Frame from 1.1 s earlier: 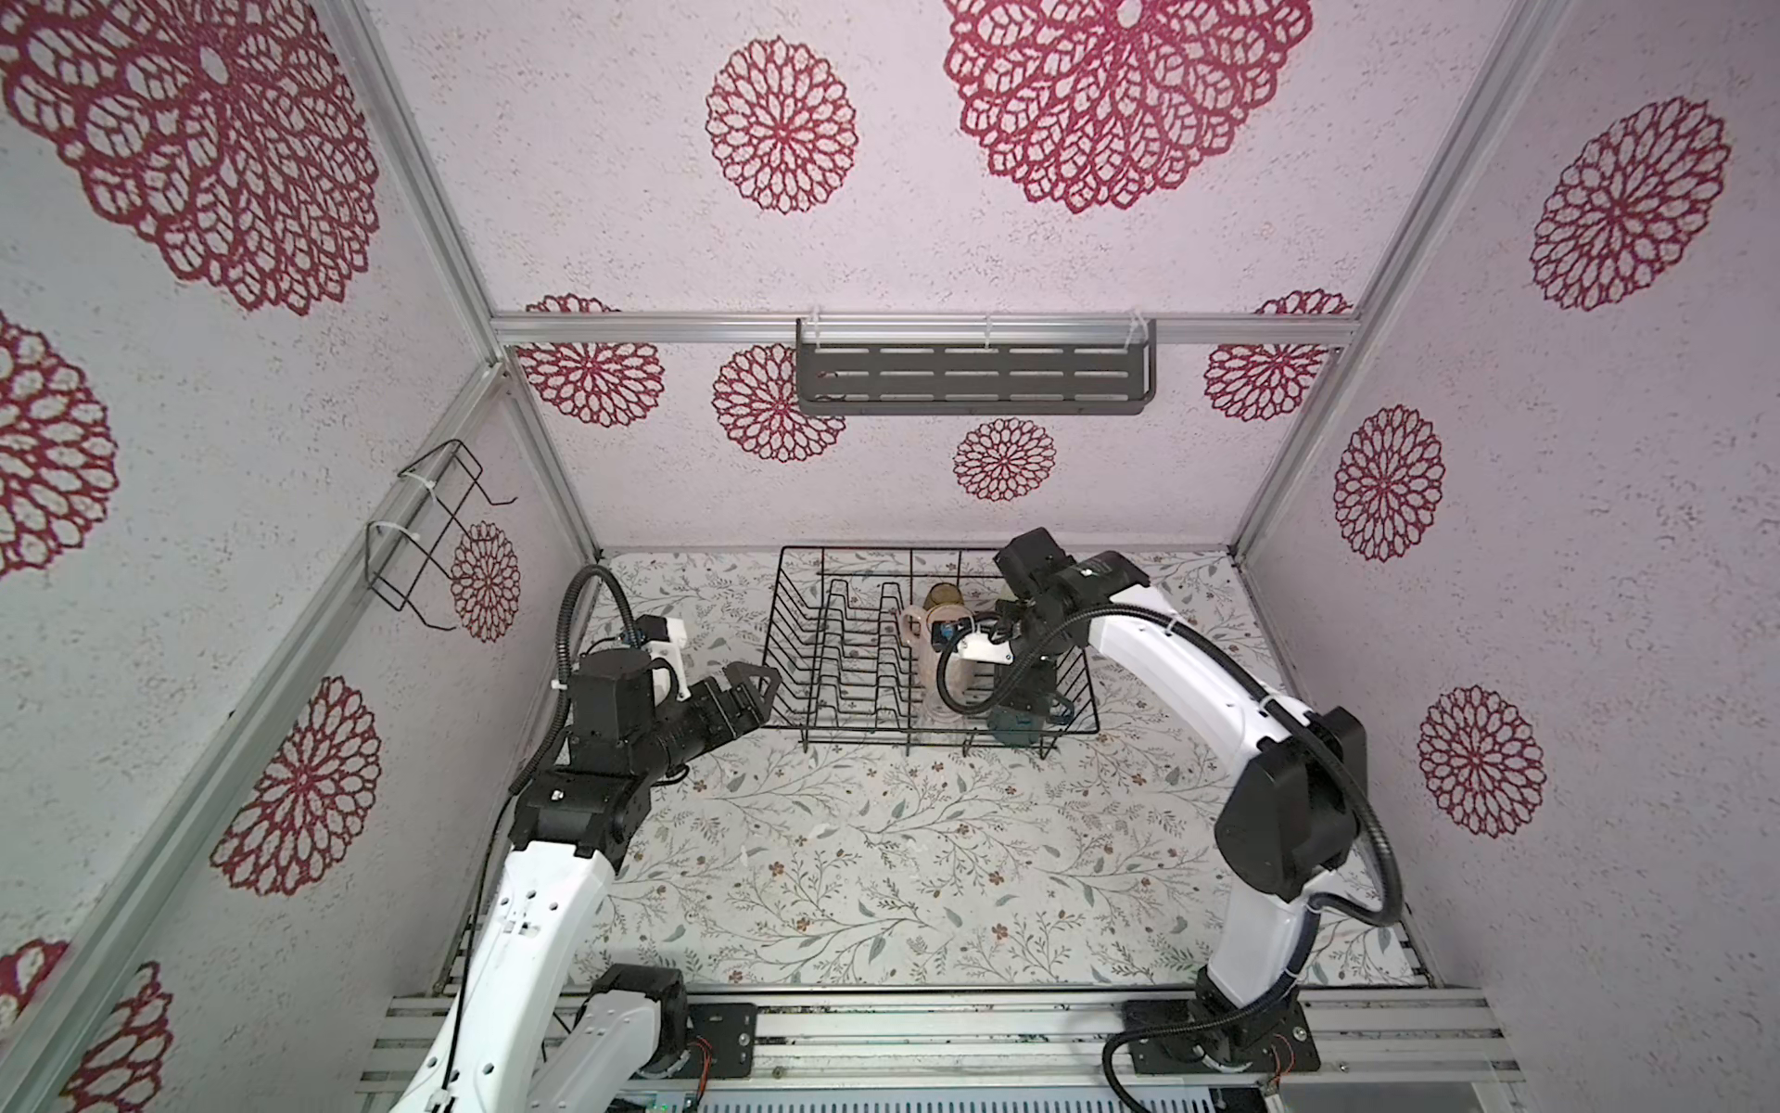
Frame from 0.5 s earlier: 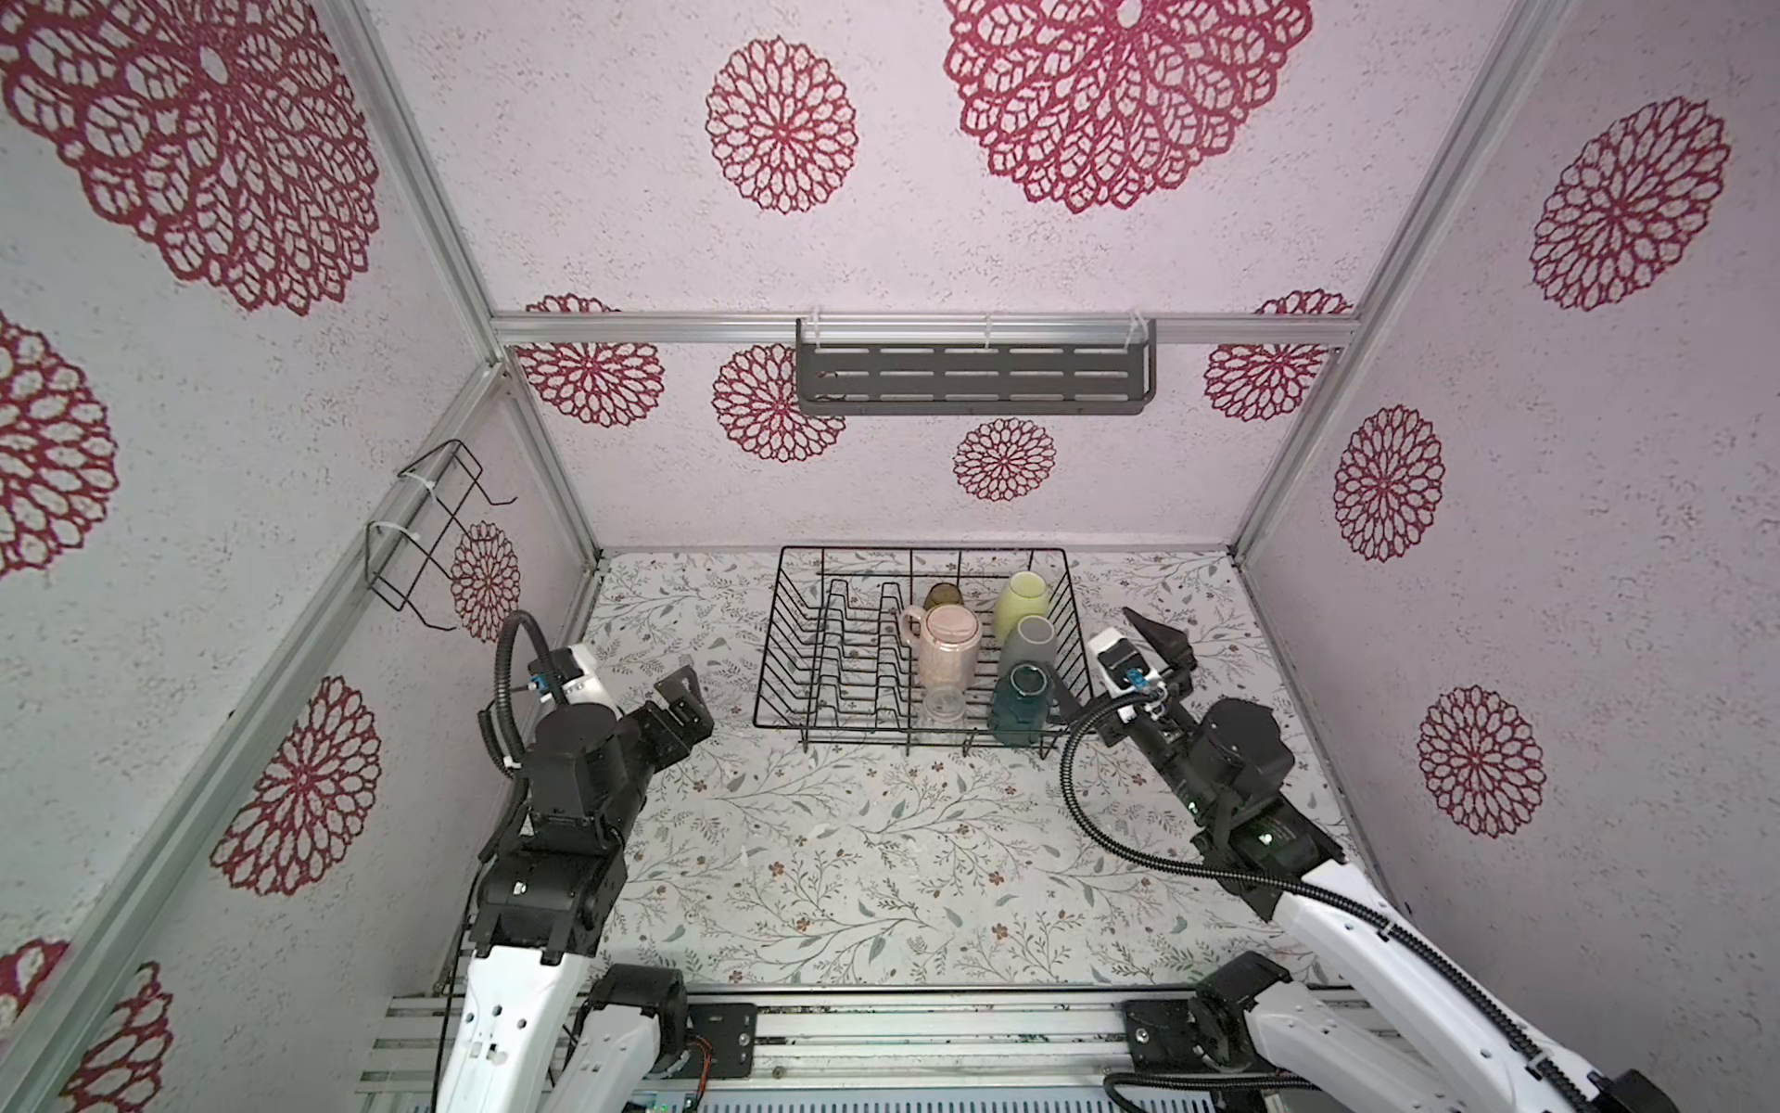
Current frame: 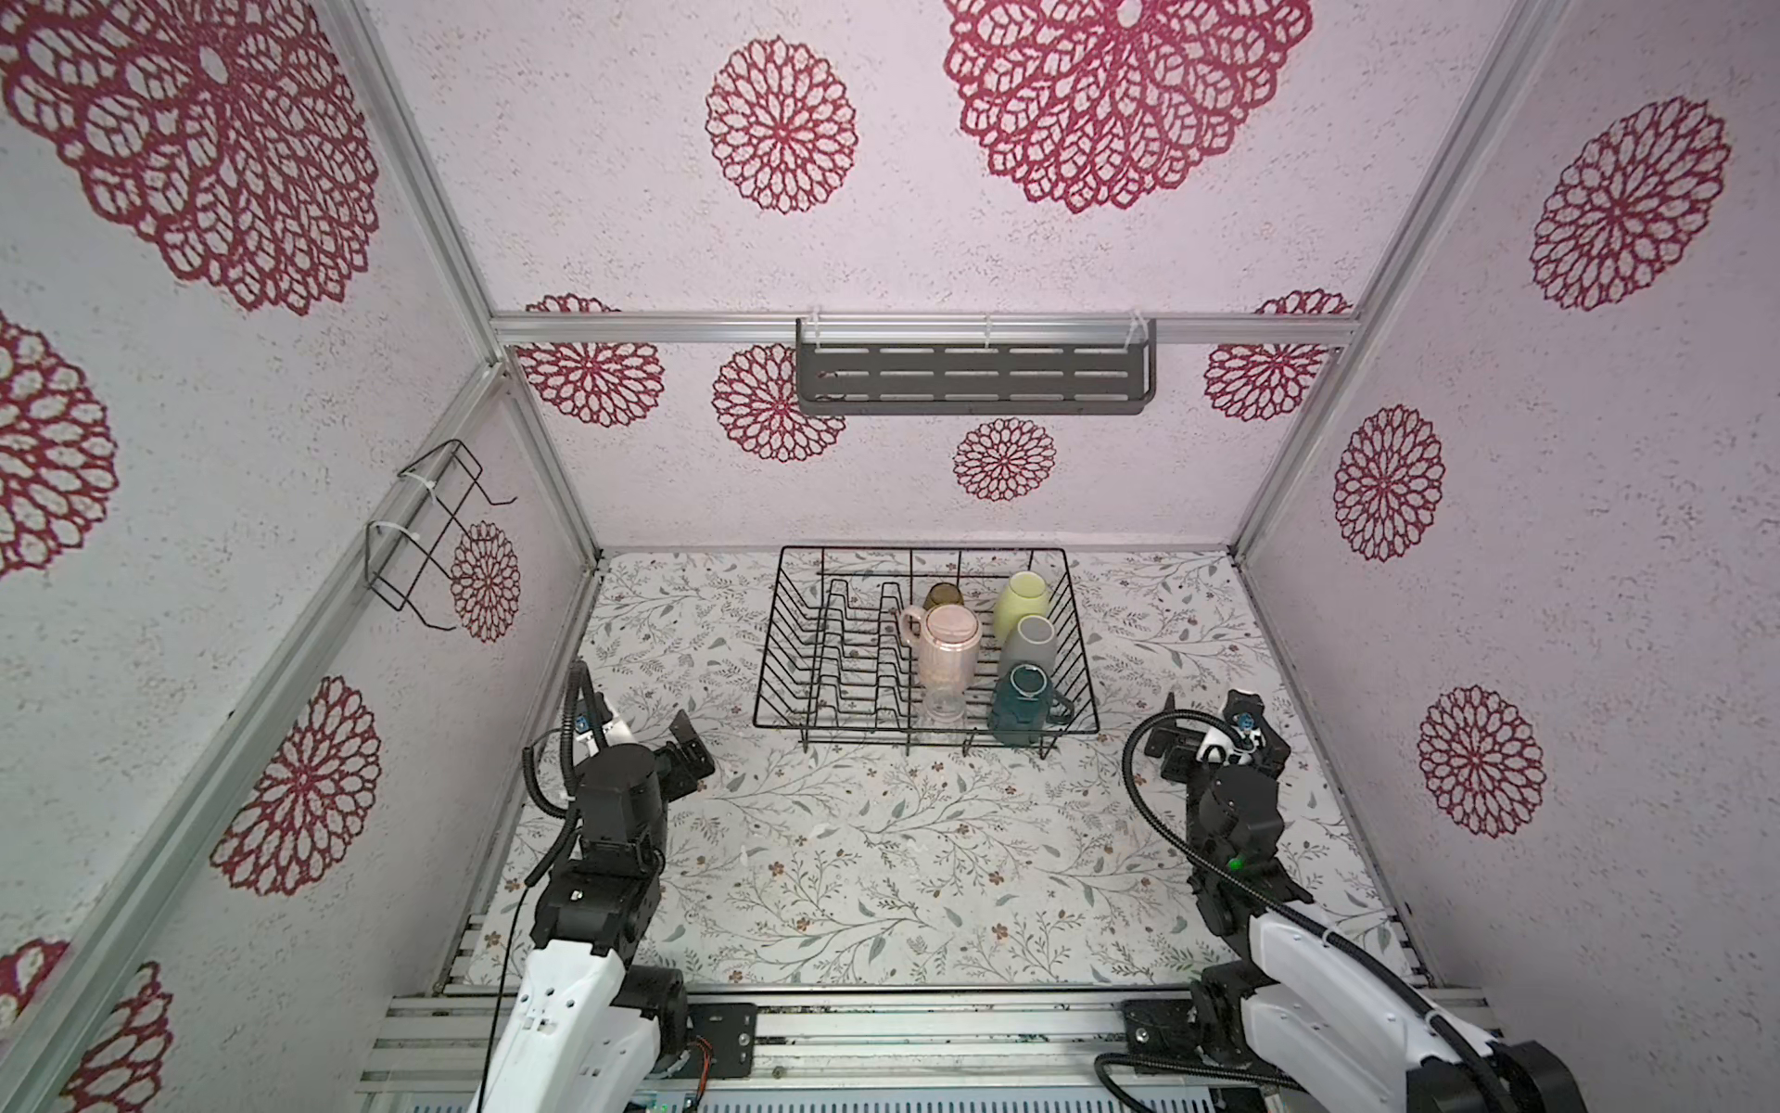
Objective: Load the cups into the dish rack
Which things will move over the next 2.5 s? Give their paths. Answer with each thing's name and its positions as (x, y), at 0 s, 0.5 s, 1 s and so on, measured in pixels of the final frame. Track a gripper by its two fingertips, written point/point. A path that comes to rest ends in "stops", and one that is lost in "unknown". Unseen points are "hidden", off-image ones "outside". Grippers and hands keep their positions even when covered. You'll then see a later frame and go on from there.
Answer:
robot's left gripper: (611, 749)/(685, 717) (623, 743)/(699, 733) (630, 699)/(702, 692) (632, 695)/(702, 686) (621, 689)/(691, 676) (621, 690)/(691, 677)

